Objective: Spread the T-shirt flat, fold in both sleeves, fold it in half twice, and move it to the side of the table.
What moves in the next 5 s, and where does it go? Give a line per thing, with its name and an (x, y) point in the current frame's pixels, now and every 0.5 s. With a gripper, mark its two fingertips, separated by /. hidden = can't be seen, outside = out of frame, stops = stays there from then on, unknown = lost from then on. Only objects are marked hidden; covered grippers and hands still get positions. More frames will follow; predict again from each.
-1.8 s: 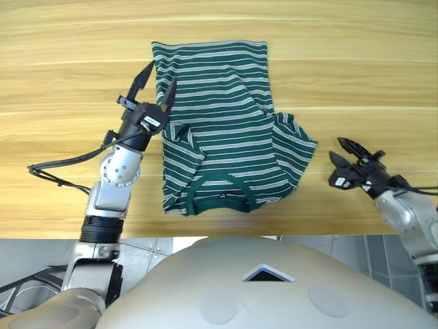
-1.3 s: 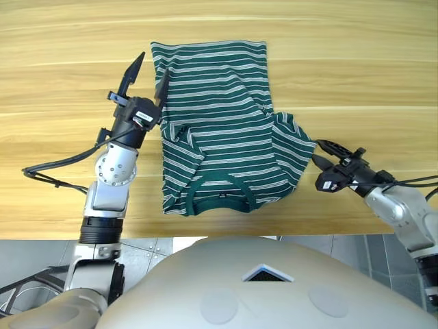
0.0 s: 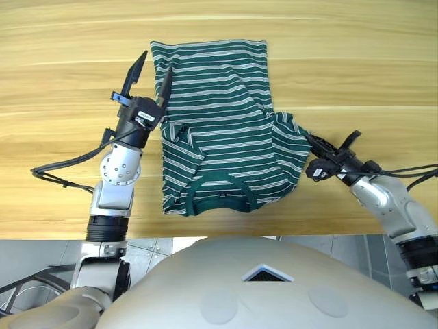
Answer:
green striped T-shirt: (223, 129) (221, 126) (218, 127) (218, 128) (218, 128) (218, 129) (219, 129) (212, 131) (211, 133) (213, 134) (215, 135)
left gripper: (146, 51)/(171, 66) (142, 55)/(166, 71) (148, 56)/(171, 70) (148, 55)/(171, 69) (146, 73)/(167, 88) (143, 120)/(155, 136) (165, 168)/(167, 184) (157, 176)/(158, 192) (133, 156)/(136, 172) (151, 173)/(152, 189) (177, 198)/(176, 213)
right gripper: (306, 135)/(306, 139) (297, 111)/(296, 115) (265, 144)/(265, 147) (282, 120)/(275, 131) (294, 114)/(285, 129) (300, 136)/(295, 149) (289, 151)/(288, 163) (285, 153)/(285, 165) (286, 152)/(286, 164) stops

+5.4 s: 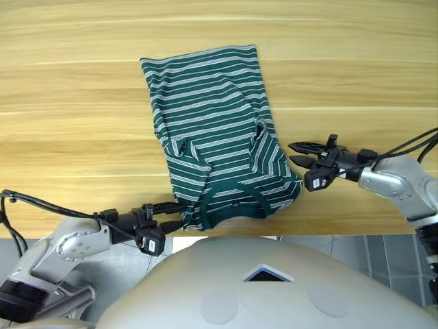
green striped T-shirt: (217, 136) (219, 137) (221, 124) (222, 111) (222, 109) (222, 109) (222, 107) (220, 108) (211, 120) (210, 113) (207, 90)
left gripper: (188, 207)/(185, 223) (199, 208)/(195, 220) (190, 183)/(188, 190) (182, 156)/(183, 161) (185, 147)/(186, 153) (188, 145)/(189, 151) (185, 146)/(187, 152) (179, 154)/(180, 160) (166, 175)/(168, 181) (164, 136)/(168, 141) (155, 66)/(160, 71)
right gripper: (288, 145)/(289, 157) (290, 144)/(291, 156) (300, 149)/(300, 161) (288, 153)/(288, 165) (277, 163)/(278, 175) (273, 167)/(275, 181) (273, 162)/(275, 171) (277, 157)/(277, 162) (283, 156)/(284, 161) (281, 130)/(281, 136) (273, 51)/(271, 56)

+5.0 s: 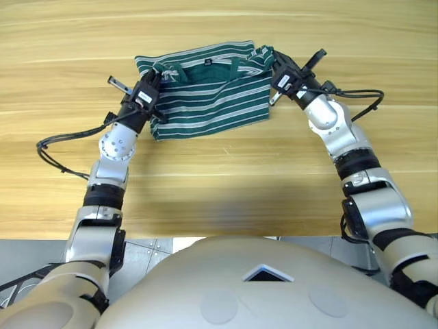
green striped T-shirt: (207, 90) (204, 85) (205, 83) (205, 83) (214, 86) (271, 117) (297, 134) (293, 135) (285, 136) (282, 137) (274, 139)
left gripper: (155, 66)/(160, 71) (156, 61)/(162, 65) (142, 56)/(155, 61) (105, 64)/(132, 64) (98, 72)/(123, 69) (107, 52)/(135, 50) (178, 16)/(204, 28) (211, 3)/(236, 22) (193, 7)/(219, 24) (188, 10)/(214, 25) (186, 12)/(213, 27)
right gripper: (273, 51)/(271, 56) (261, 47)/(259, 53) (257, 29)/(247, 51) (222, 38)/(214, 65) (196, 90)/(201, 107) (290, 99)/(284, 118) (302, 82)/(288, 105) (269, 83)/(258, 105) (251, 99)/(245, 119) (242, 109)/(240, 127) (232, 114)/(232, 132)

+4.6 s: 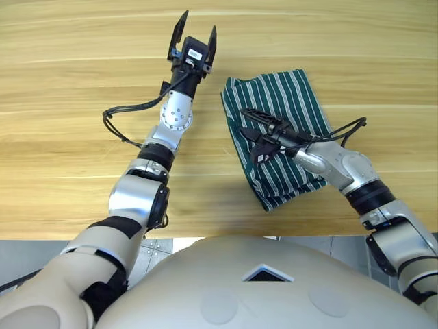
green striped T-shirt: (281, 137) (272, 139) (272, 136) (272, 132) (272, 123) (272, 125) (261, 105) (256, 101) (251, 96) (246, 92) (246, 91)
left gripper: (188, 10)/(214, 25) (186, 13)/(213, 27) (166, 10)/(194, 22) (146, 7)/(176, 17) (115, 16)/(146, 25) (96, 22)/(128, 29) (103, 21)/(135, 28) (142, 54)/(162, 66) (180, 87)/(189, 103) (219, 120)/(216, 141) (220, 126)/(218, 140)
right gripper: (240, 111)/(240, 129) (230, 114)/(231, 132) (251, 90)/(250, 109) (272, 65)/(269, 86) (290, 58)/(279, 82) (270, 140)/(261, 159) (244, 114)/(241, 133) (258, 121)/(255, 139) (273, 127)/(270, 144) (288, 133)/(284, 150) (283, 126)/(281, 145)

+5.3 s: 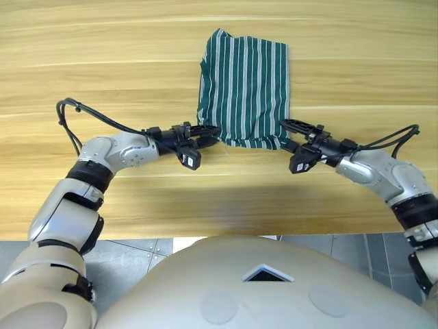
green striped T-shirt: (245, 91) (244, 89) (245, 91) (247, 95) (247, 96) (247, 96) (247, 95) (247, 94) (247, 93) (247, 92) (244, 107)
left gripper: (221, 130)/(219, 140) (220, 124)/(218, 129) (218, 128)/(217, 133) (216, 136)/(216, 141) (209, 133)/(210, 141) (203, 129)/(204, 141) (205, 122)/(206, 139) (216, 121)/(214, 142) (216, 124)/(213, 139) (214, 124)/(211, 131) (207, 141)/(205, 146)
right gripper: (279, 122)/(279, 141) (272, 123)/(275, 135) (271, 131)/(274, 135) (273, 136)/(275, 140) (273, 135)/(275, 139) (273, 133)/(275, 138) (273, 132)/(275, 137) (274, 129)/(276, 134) (274, 128)/(276, 133) (274, 127)/(276, 132) (277, 143)/(279, 148)

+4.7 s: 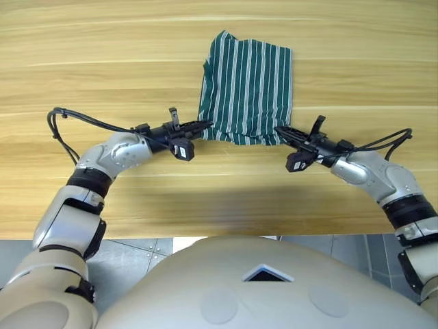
green striped T-shirt: (246, 91) (243, 117) (247, 106) (246, 97) (243, 87) (239, 79) (230, 76) (224, 73) stops
left gripper: (213, 123)/(211, 127) (203, 154)/(201, 158) (207, 108)/(206, 113) (209, 73)/(209, 78) (193, 38)/(202, 56) (168, 24)/(185, 48) (132, 45)/(156, 62) (103, 63)/(132, 72) (99, 69)/(128, 74) (97, 73)/(126, 75) (99, 73)/(127, 75)
right gripper: (274, 127)/(276, 132) (279, 153)/(280, 158) (289, 102)/(289, 107) (285, 71)/(285, 76) (288, 45)/(278, 65) (280, 23)/(261, 55) (253, 10)/(229, 47) (242, 4)/(213, 42) (297, 22)/(261, 52) (306, 25)/(267, 54) (256, 20)/(227, 50)

